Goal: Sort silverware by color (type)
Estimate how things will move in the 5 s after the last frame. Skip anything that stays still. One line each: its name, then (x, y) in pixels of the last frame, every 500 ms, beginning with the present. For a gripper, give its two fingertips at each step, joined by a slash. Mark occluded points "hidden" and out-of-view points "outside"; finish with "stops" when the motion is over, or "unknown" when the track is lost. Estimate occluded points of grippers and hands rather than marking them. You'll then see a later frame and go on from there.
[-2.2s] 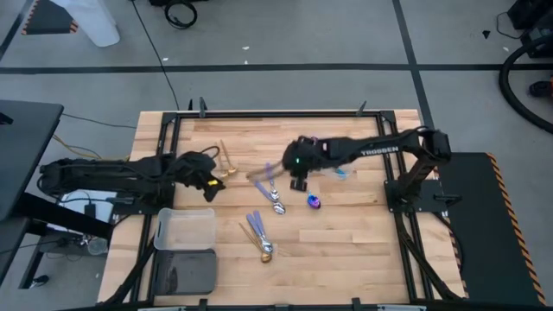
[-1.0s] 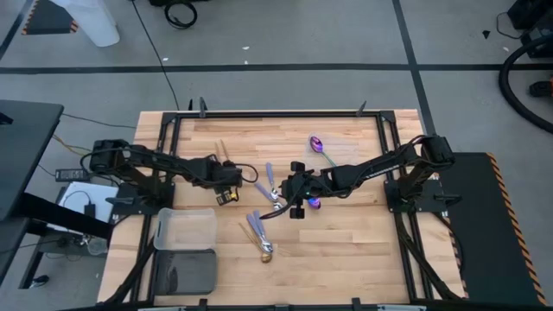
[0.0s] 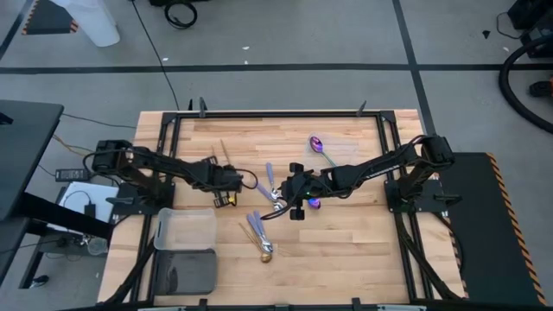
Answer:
small gold spoon: (219, 163) (225, 165) (243, 163) (260, 161) (271, 159) (272, 160) (272, 162) (270, 164) (269, 166) (268, 168) hidden
robot's left gripper: (221, 182)/(222, 182) (235, 181)/(235, 182) (246, 177)/(246, 178) (262, 170)/(263, 170) (269, 169)/(269, 169) (271, 168)/(271, 168) (268, 161)/(271, 172) (262, 158)/(264, 170) (268, 163)/(270, 174) (269, 166)/(270, 168) (268, 167)/(269, 168)
robot's right gripper: (278, 197)/(278, 190) (277, 192)/(277, 184) (272, 172)/(272, 164) (271, 162)/(272, 154) (272, 156)/(274, 149) (272, 155)/(272, 154) (271, 158)/(272, 157) (268, 164)/(268, 163) (266, 167)/(266, 166) (266, 168)/(266, 166) (266, 174)/(267, 165)

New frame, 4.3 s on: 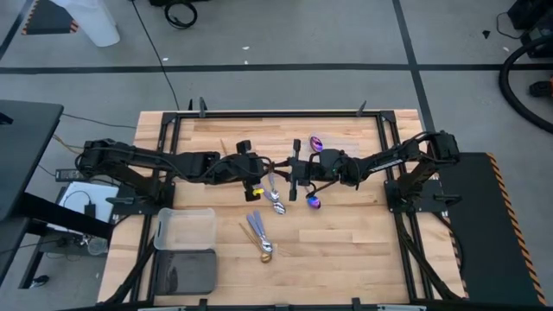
small gold spoon: (268, 168) hidden hidden hidden hidden (227, 200) hidden hidden hidden hidden hidden
robot's left gripper: (269, 165)/(270, 171) (269, 167)/(269, 169) (260, 171)/(261, 173) (249, 182)/(250, 183) (232, 194)/(233, 196) (213, 213)/(214, 215) (198, 219)/(198, 220) (188, 225)/(189, 226) (177, 229)/(178, 231) stops
robot's right gripper: (266, 168)/(266, 166) (266, 170)/(266, 167) (266, 181)/(267, 167) (271, 201)/(270, 188) (274, 202)/(274, 191) (275, 193)/(276, 181) (273, 190)/(273, 178) stops

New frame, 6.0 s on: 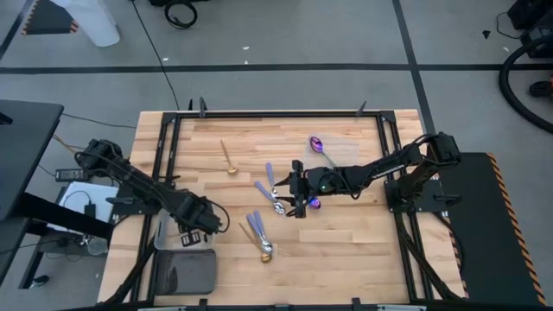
robot's left gripper: (186, 219)/(187, 225) (198, 200)/(198, 204) (218, 182)/(217, 186) (233, 164)/(232, 169) (235, 168)/(233, 175) (247, 188)/(243, 194) (249, 200)/(247, 207) (263, 206)/(262, 213) (267, 194)/(266, 200) (268, 191)/(266, 197) (263, 193)/(261, 199)
robot's right gripper: (275, 197)/(275, 186) (277, 199)/(277, 188) (277, 203)/(277, 192) (279, 209)/(279, 197) (282, 209)/(283, 198) (285, 208)/(287, 197) (287, 209)/(288, 198) (289, 210)/(290, 200) (289, 211)/(290, 200) (288, 214)/(288, 203) (288, 215)/(289, 204)

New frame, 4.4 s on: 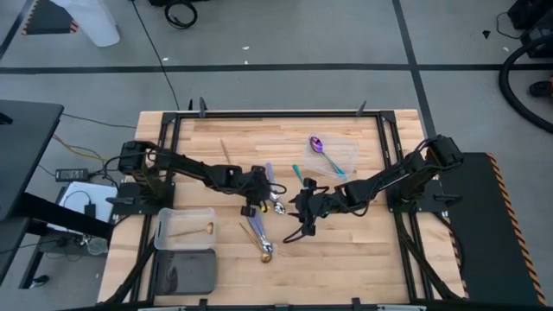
silver spoon with lavender handle: (270, 198) (270, 195) (267, 198) (262, 204) (258, 208) (257, 206) (257, 206) (256, 205) (253, 204) (247, 215) (233, 242)
robot's left gripper: (268, 192)/(266, 199) (264, 191)/(262, 198) (259, 199)/(258, 202) (256, 204)/(256, 206) (255, 202)/(255, 204) (253, 203)/(253, 210) (248, 206)/(248, 209) (248, 202)/(248, 205) (248, 202)/(248, 204) (242, 218)/(242, 221) (227, 245)/(227, 248)
robot's right gripper: (288, 213)/(289, 203) (288, 215)/(289, 204) (288, 214)/(288, 203) (287, 207)/(287, 197) (284, 196)/(285, 185) (283, 198)/(283, 187) (283, 200)/(283, 189) (286, 201)/(286, 190) (291, 190)/(292, 179) (290, 182)/(292, 171) (285, 180)/(286, 169)

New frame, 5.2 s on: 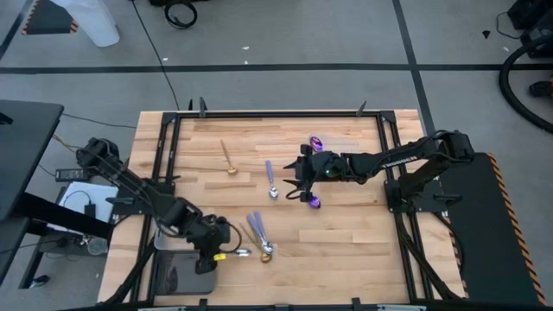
silver spoon with lavender handle: (227, 252) (211, 260) (196, 266) (190, 262) (188, 257) (188, 258) (192, 258) stops
robot's left gripper: (220, 254)/(220, 257) (200, 267)/(201, 270) (189, 273)/(190, 276) (178, 266)/(179, 269) (180, 262)/(181, 266) (180, 261)/(181, 264) (186, 254)/(189, 262) (192, 245)/(194, 252) (212, 216)/(214, 223) (233, 193)/(234, 200) (254, 174)/(253, 181)
robot's right gripper: (283, 179)/(284, 168) (281, 175)/(281, 163) (279, 172)/(279, 161) (279, 173)/(279, 161) (280, 174)/(280, 162) (280, 176)/(280, 165) (280, 176)/(280, 165) (280, 176)/(280, 164) (281, 182)/(281, 171) (284, 190)/(285, 179) (290, 194)/(292, 184)

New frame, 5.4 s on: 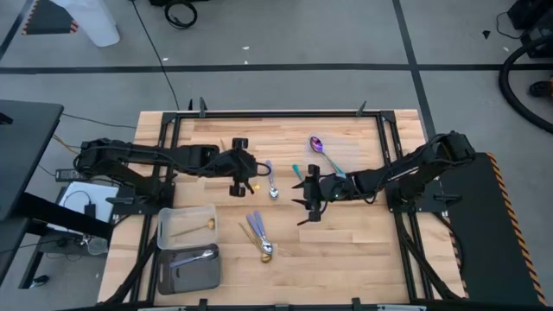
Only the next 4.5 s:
silver spoon with lavender handle: (271, 181) (271, 180) (271, 179) (271, 177) (271, 177) (268, 190) (262, 200) (256, 210) (249, 211) (244, 210)
robot's left gripper: (257, 163)/(256, 170) (256, 164)/(256, 171) (252, 179)/(252, 186) (250, 193)/(250, 200) (250, 200)/(250, 207) (252, 194)/(250, 203) (255, 189)/(253, 200) (248, 190)/(246, 201) (245, 197)/(245, 199) (238, 213)/(238, 215)
robot's right gripper: (292, 199)/(292, 188) (288, 201)/(288, 190) (277, 202)/(276, 193) (274, 196)/(273, 190) (274, 191)/(274, 191) (273, 203)/(272, 203) (266, 210)/(266, 209) (262, 213)/(262, 213) (262, 213)/(262, 212) (268, 222)/(264, 210)

